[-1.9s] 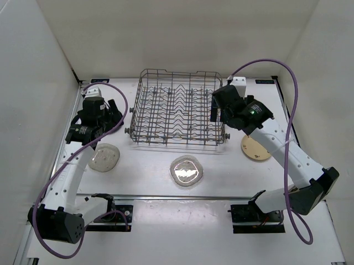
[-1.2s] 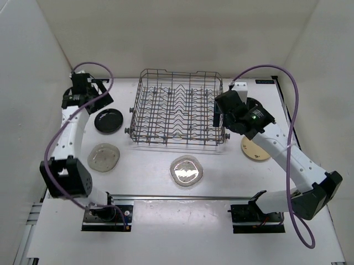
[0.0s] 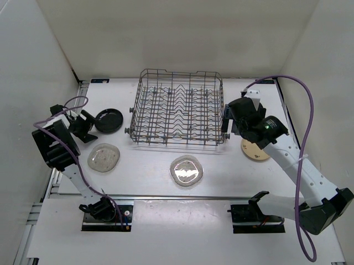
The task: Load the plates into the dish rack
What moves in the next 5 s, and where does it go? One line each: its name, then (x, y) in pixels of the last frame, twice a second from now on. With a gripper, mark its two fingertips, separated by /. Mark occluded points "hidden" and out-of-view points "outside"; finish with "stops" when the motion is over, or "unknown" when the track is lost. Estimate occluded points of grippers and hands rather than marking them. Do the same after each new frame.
black round plate: (108, 121) (108, 121) (111, 118) (115, 92) (126, 21) (174, 60) (183, 72) (184, 75) (182, 82) stops
robot's left gripper: (97, 137)/(104, 124) (102, 131)/(105, 122) (105, 129)/(105, 129) (97, 116)/(97, 116) (111, 33)/(112, 33) (160, 63)/(161, 63) (173, 67)/(174, 68) (173, 70)/(173, 70) (172, 79)/(173, 79) (166, 74)/(174, 82) (158, 63)/(172, 72)

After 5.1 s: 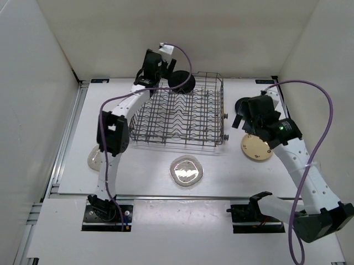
black round plate: (249, 109) (249, 109) (249, 109) (249, 109) (249, 109) (249, 109) (249, 109) (249, 108) (248, 104) (248, 90) (232, 54)
robot's left gripper: (152, 62)/(168, 68) (116, 96)/(133, 90) (123, 111)/(137, 104) (125, 110)/(138, 102) (128, 109)/(141, 101) (129, 107)/(142, 100) (130, 106)/(142, 98) (131, 104)/(143, 96) (132, 106)/(144, 98) (131, 105)/(143, 98) (128, 110)/(141, 103)
robot's right gripper: (237, 123)/(259, 129) (245, 102)/(255, 118) (238, 104)/(244, 121) (250, 115)/(252, 132) (256, 106)/(256, 123) (252, 108)/(252, 123) (253, 106)/(253, 121) (255, 104)/(254, 118) (255, 113)/(255, 113) (256, 110)/(256, 110) (236, 46)/(236, 46)

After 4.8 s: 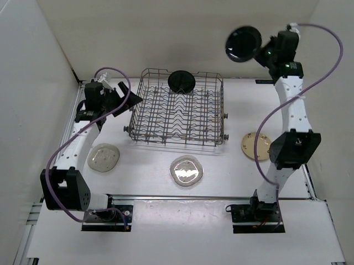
black round plate: (243, 44) (207, 76) (189, 86) (181, 89) (178, 86) (182, 84) (183, 85) (182, 87) (181, 90) stops
robot's left gripper: (129, 107)/(141, 99) (127, 117)/(140, 109) (124, 117)/(137, 109) (124, 120)/(136, 112) (126, 121)/(137, 113) (126, 121)/(138, 112) (127, 121)/(138, 113) (127, 122)/(138, 114) (126, 122)/(137, 114) (123, 113)/(133, 104) (123, 112)/(133, 103)
robot's right gripper: (256, 55)/(256, 55) (201, 76)/(201, 76) (196, 75)/(196, 75) (188, 80)/(188, 80) (185, 77)/(185, 77) (190, 74)/(190, 74) (190, 75)/(190, 75) (190, 78)/(190, 78) (187, 83)/(187, 83) (187, 85)/(187, 85) (186, 88)/(188, 86)

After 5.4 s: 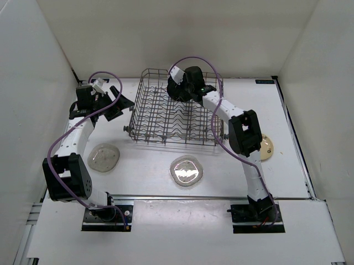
beige patterned plate: (257, 146) (257, 146) (257, 146) (257, 146) (257, 146) (257, 146) (257, 145) (250, 133) (218, 92) (192, 77) (180, 95)
robot's left gripper: (123, 112)/(133, 103) (123, 114)/(134, 105) (122, 117)/(132, 108) (121, 124)/(131, 114) (121, 126)/(132, 115) (121, 126)/(132, 115) (119, 126)/(129, 115) stops
robot's right gripper: (186, 86)/(189, 82) (183, 88)/(191, 80) (168, 74)/(186, 67) (256, 103)/(263, 119) (255, 144)/(255, 162) (258, 152)/(257, 169) (258, 153)/(257, 159) (259, 150)/(259, 150) (265, 60)/(265, 60) (199, 86)/(199, 86) (188, 86)/(188, 86)

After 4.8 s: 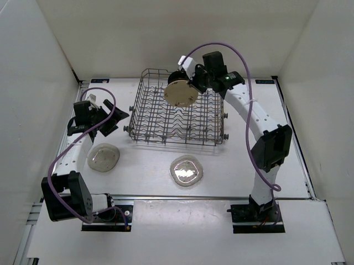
robot's left gripper: (117, 126)/(128, 115) (118, 127)/(128, 115) (118, 128)/(129, 116) (119, 127)/(129, 116) (119, 127)/(129, 116) (119, 128)/(129, 117) (119, 129)/(129, 118) (119, 129)/(129, 118) (115, 128)/(126, 117) (105, 161)/(116, 146) (105, 183)/(112, 165)
robot's right gripper: (192, 85)/(192, 85) (188, 90)/(188, 90) (189, 83)/(189, 83) (190, 85)/(190, 85) (190, 88)/(190, 88) (189, 91)/(189, 91) (188, 94)/(189, 93) (186, 98)/(192, 89) (180, 87)/(192, 77) (182, 102)/(198, 96) (176, 98)/(192, 94)

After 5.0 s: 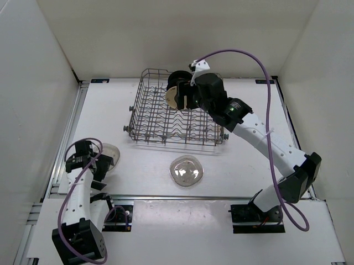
clear glass plate: (103, 157) (103, 157) (103, 157) (99, 147) (80, 113) (96, 63) (146, 79) (158, 82) (168, 93) (177, 103) (178, 97)
robot's left gripper: (105, 184)/(112, 165) (106, 180)/(108, 162) (104, 181)/(103, 167) (102, 162)/(102, 162) (88, 139)/(88, 139) (95, 78)/(95, 77) (130, 80)/(130, 80) (144, 78)/(144, 78) (157, 88)/(157, 88) (166, 96)/(167, 96) (167, 82)/(167, 83)
robot's right gripper: (175, 98)/(191, 93) (183, 92)/(199, 88) (190, 91)/(206, 88) (191, 91)/(206, 88) (193, 91)/(206, 89) (194, 99)/(207, 96) (196, 106)/(211, 103) (199, 105)/(219, 102) (216, 102)/(237, 102) (233, 98)/(254, 103) (235, 100)/(256, 105)

